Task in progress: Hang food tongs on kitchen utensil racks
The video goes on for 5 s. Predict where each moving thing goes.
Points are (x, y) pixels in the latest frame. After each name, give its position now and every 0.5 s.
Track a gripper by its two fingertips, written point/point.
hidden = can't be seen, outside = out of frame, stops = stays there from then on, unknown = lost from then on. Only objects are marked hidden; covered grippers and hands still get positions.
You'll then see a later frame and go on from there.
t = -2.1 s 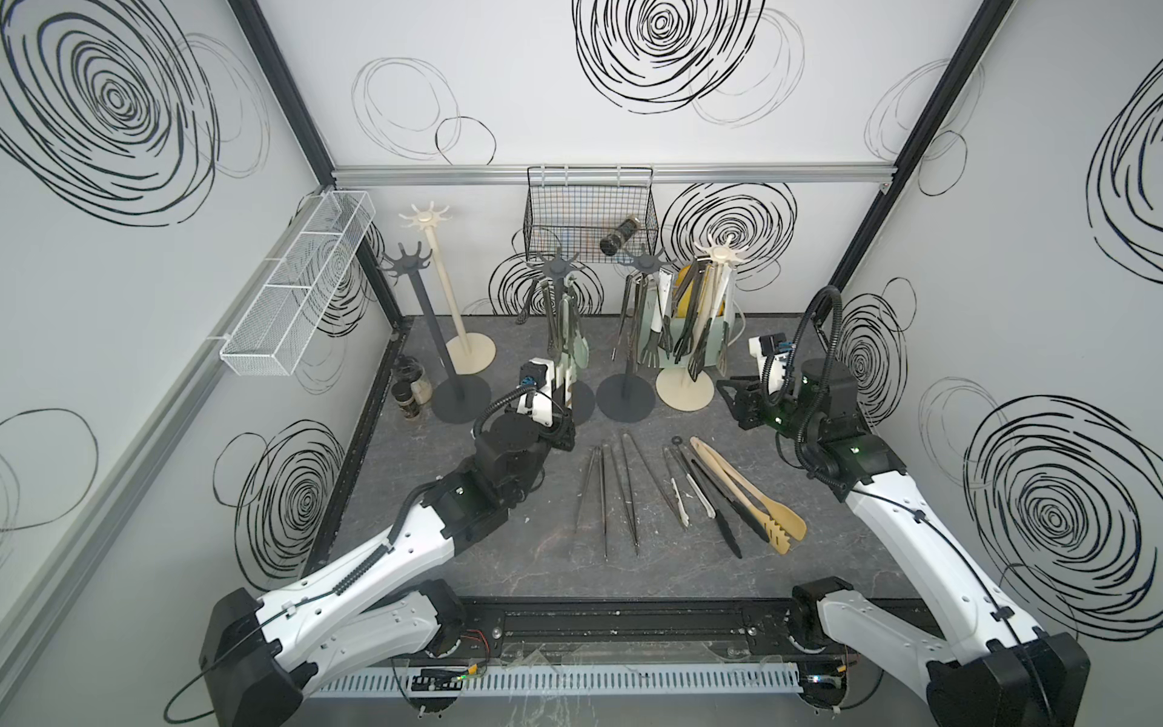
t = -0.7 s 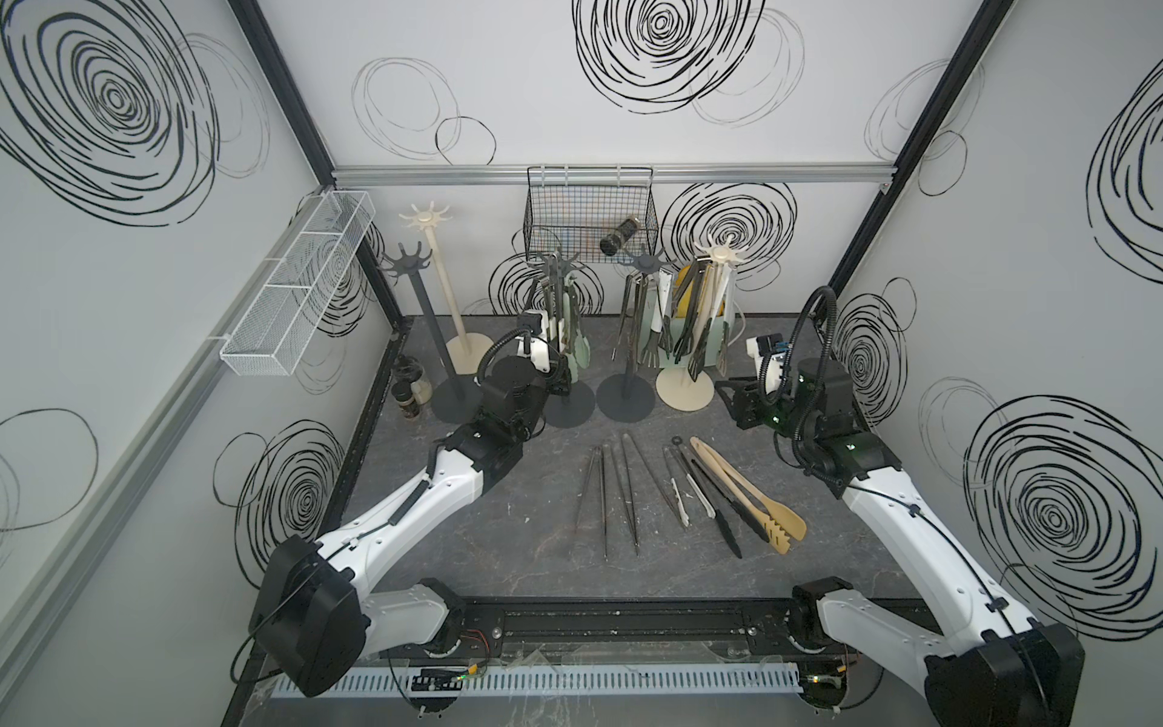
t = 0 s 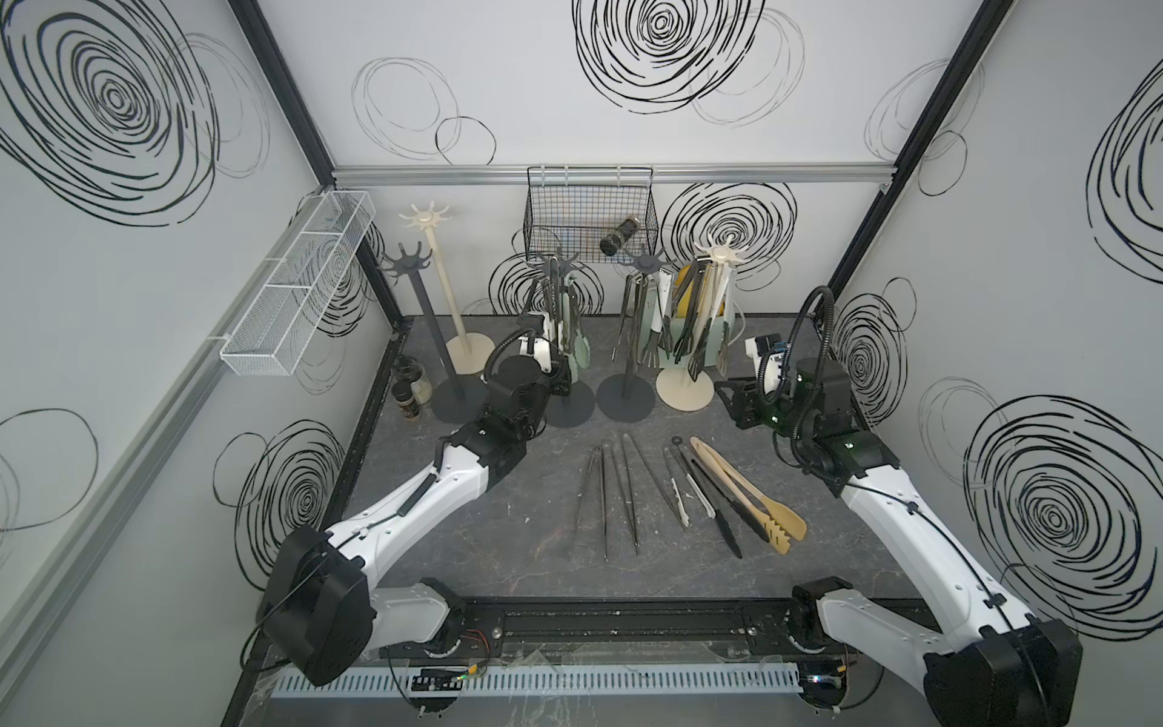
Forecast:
dark grey utensil rack: (438, 340) (438, 340) (438, 340) (438, 340) (438, 340) (438, 340) (438, 340) (438, 338) (435, 337) (458, 349) (495, 374)
robot's left gripper: (552, 340)/(556, 341) (553, 350)/(556, 350) (557, 357)/(564, 358) (552, 371)/(562, 372) (446, 372)/(466, 367) (422, 369)/(446, 360) (425, 341)/(451, 335) (423, 320)/(448, 316) (428, 316)/(437, 314) (450, 322)/(459, 321) (493, 351)/(502, 351)
robot's right gripper: (715, 385)/(728, 382) (715, 386)/(727, 383) (712, 387)/(725, 384) (710, 365)/(728, 366) (738, 312)/(758, 326) (733, 314)/(753, 329) (721, 333)/(746, 342) (712, 335)/(737, 343) (718, 339)/(744, 346) (741, 346)/(768, 352) (751, 360)/(778, 364)

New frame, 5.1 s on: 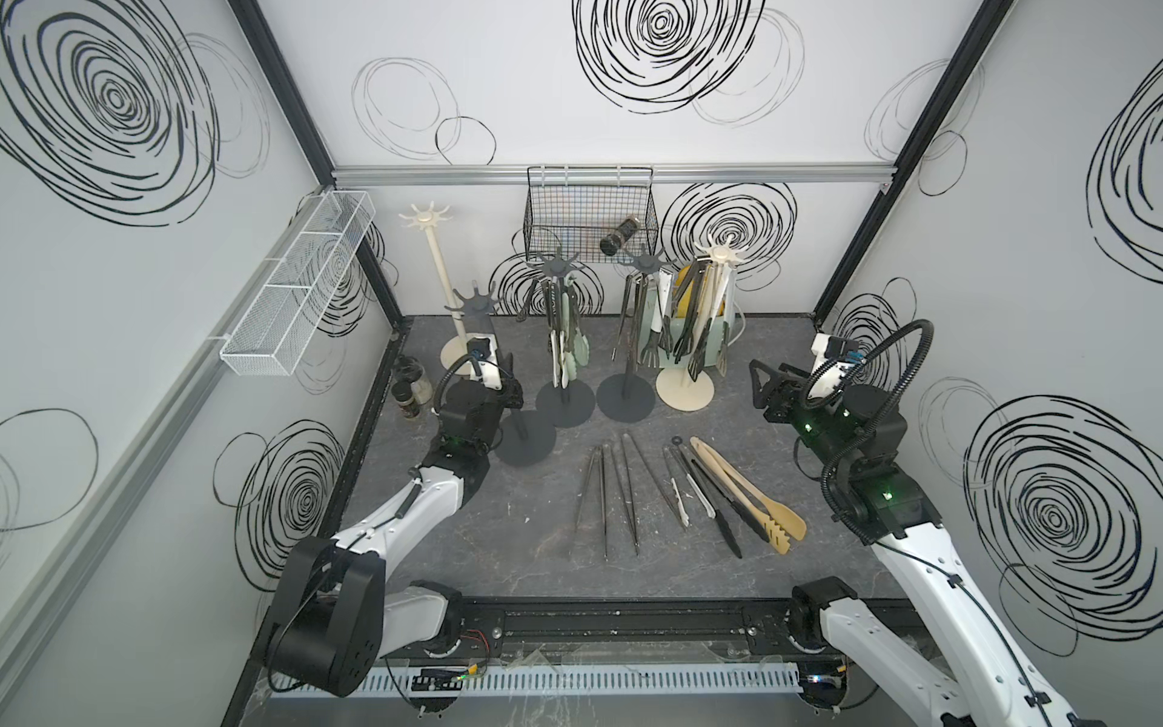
dark grey utensil rack: (503, 380) (554, 398) (583, 404) (597, 399) (602, 396) (603, 394) (609, 394) (617, 391) stops
wide steel tongs: (643, 483) (643, 483) (655, 486) (660, 491) (660, 493) stops
robot's left gripper: (504, 356)/(513, 357) (555, 374)/(565, 376) (592, 376)/(601, 379) (604, 371)/(613, 374) (607, 367)/(616, 370) (608, 365)/(617, 368) (615, 363)/(624, 366) (624, 361)/(633, 364) (621, 387)/(645, 397) (604, 391)/(629, 402) (570, 404)/(596, 413)
robot's right gripper: (753, 362)/(781, 366) (759, 372)/(786, 376) (760, 375)/(788, 378) (758, 377)/(786, 380) (754, 379)/(782, 383) (750, 382)/(779, 385) (750, 381)/(779, 384) (750, 381)/(780, 385) (753, 382)/(783, 386) (745, 398)/(777, 402) (729, 432)/(757, 436)

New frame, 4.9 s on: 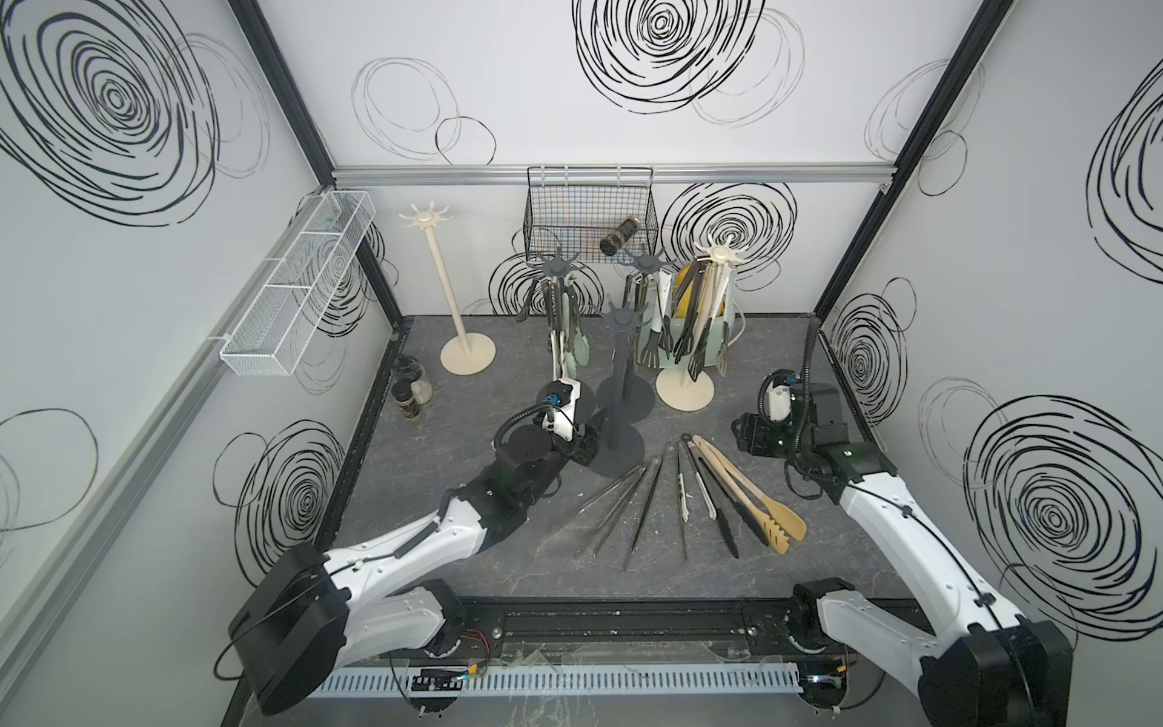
wooden tongs: (750, 496) (750, 496) (750, 495) (749, 495) (746, 492) (748, 485) (739, 438) (709, 396) (682, 366) (681, 355) (671, 357)
robot's left gripper: (578, 399)/(605, 409) (551, 437)/(574, 441) (552, 449)/(573, 452) (552, 453)/(573, 456) (553, 457)/(573, 461) (555, 466)/(574, 470) stops
robot's right gripper: (732, 426)/(761, 429) (727, 457)/(754, 461) (722, 470)/(749, 473) (723, 470)/(736, 471) (729, 468)/(734, 468) (745, 462)/(748, 462) (742, 404)/(745, 404) (700, 366)/(702, 365) (669, 339)/(671, 337) (674, 325)/(675, 324) (663, 328)/(663, 326)

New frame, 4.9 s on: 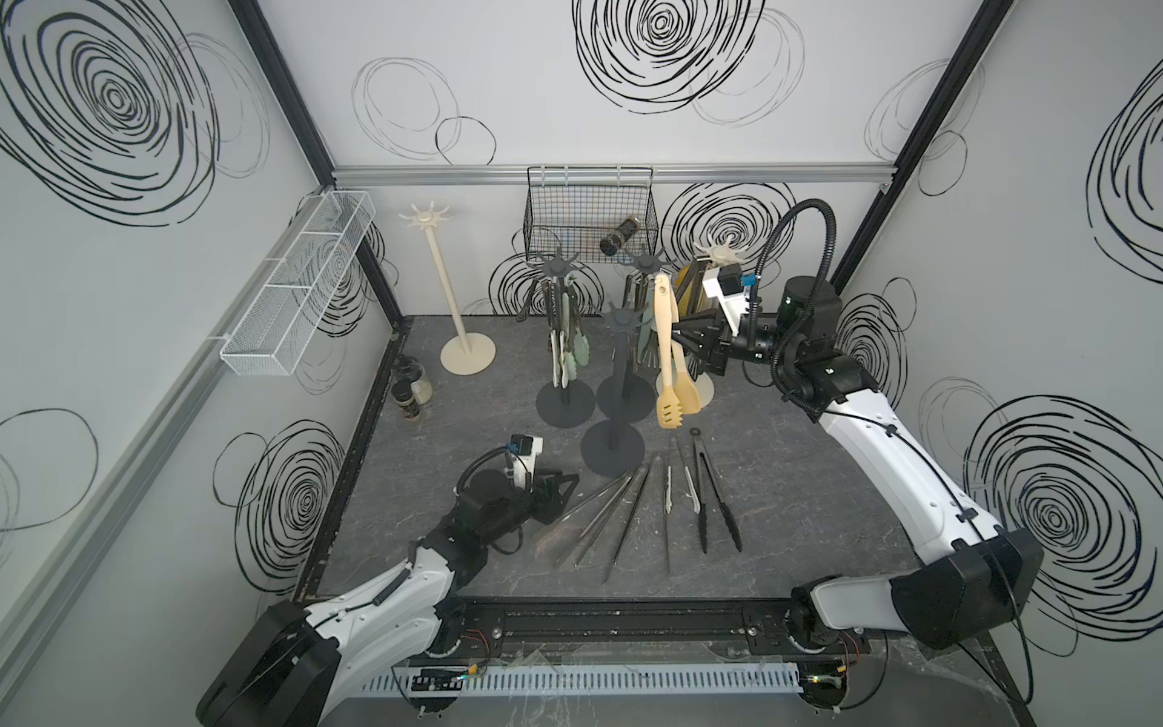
wooden tongs: (672, 356) (665, 358) (651, 369) (651, 380) (645, 369) stops
translucent tongs: (585, 516) (585, 516) (585, 516) (585, 516) (585, 516) (585, 516) (585, 516) (586, 516) (587, 516) (596, 509) (616, 501)
robot's left gripper: (562, 472)/(578, 478) (562, 473)/(578, 478) (562, 473)/(578, 479) (563, 472)/(579, 477) (563, 471)/(579, 477) (561, 474)/(577, 479) (569, 492)/(586, 497) (567, 503)/(584, 512) (574, 512)/(584, 519) (582, 517)/(585, 519) (600, 500)/(603, 503)
robot's right gripper: (664, 327)/(665, 326) (655, 331)/(655, 329) (641, 342)/(642, 340) (642, 354)/(643, 352) (639, 367)/(642, 360) (655, 387)/(664, 374) (700, 409)/(714, 399) (714, 411)/(729, 402) stops

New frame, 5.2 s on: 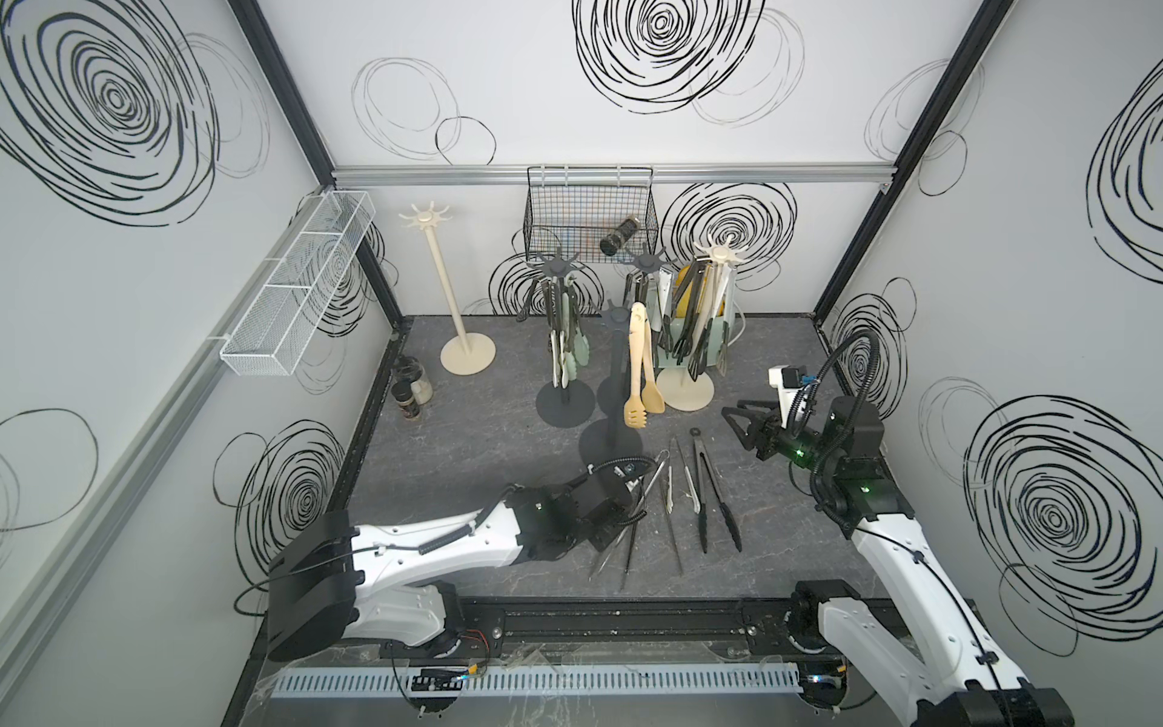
translucent tongs: (629, 498) (633, 446) (605, 381) (582, 361) (583, 367) (588, 373) (593, 380) (598, 387) (602, 384) stops
robot's left gripper: (612, 500)/(615, 503) (630, 464)/(633, 467) (579, 364)/(582, 366) (570, 359)/(573, 361) (570, 363)/(573, 365) (574, 370)/(577, 372) (581, 383)/(584, 385) (583, 386)/(586, 388) (585, 389)/(590, 392) (581, 402)/(589, 407) (556, 412)/(574, 422)

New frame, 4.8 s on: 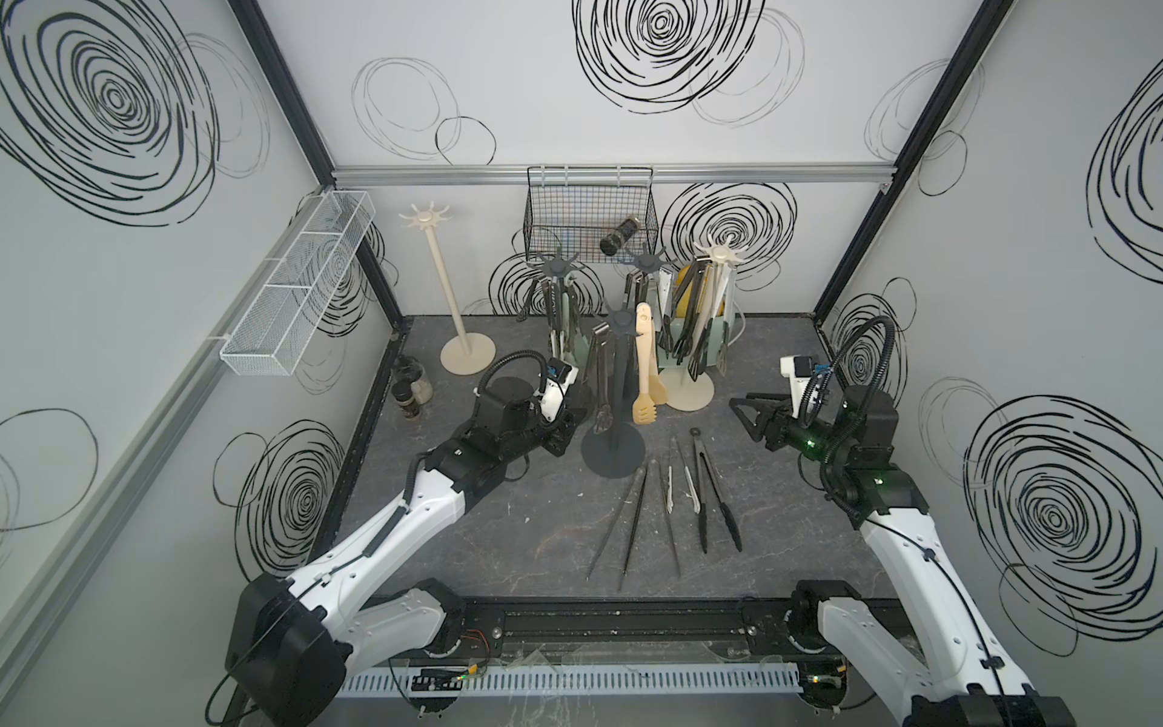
black-tipped tongs: (710, 491) (710, 491) (710, 491) (711, 489) (706, 478) (690, 455) (675, 432) stops
robot's left gripper: (570, 402)/(586, 413) (541, 433)/(561, 439) (536, 453)/(557, 456) (539, 456)/(559, 459) stops
robot's right gripper: (731, 401)/(746, 397) (714, 435)/(731, 434) (704, 480)/(723, 480) (711, 486)/(721, 486) (717, 484)/(722, 484) (723, 417)/(727, 416) (695, 387)/(700, 385) (678, 403)/(683, 400) (679, 407)/(683, 405) (670, 410)/(674, 408) (669, 411)/(674, 409)

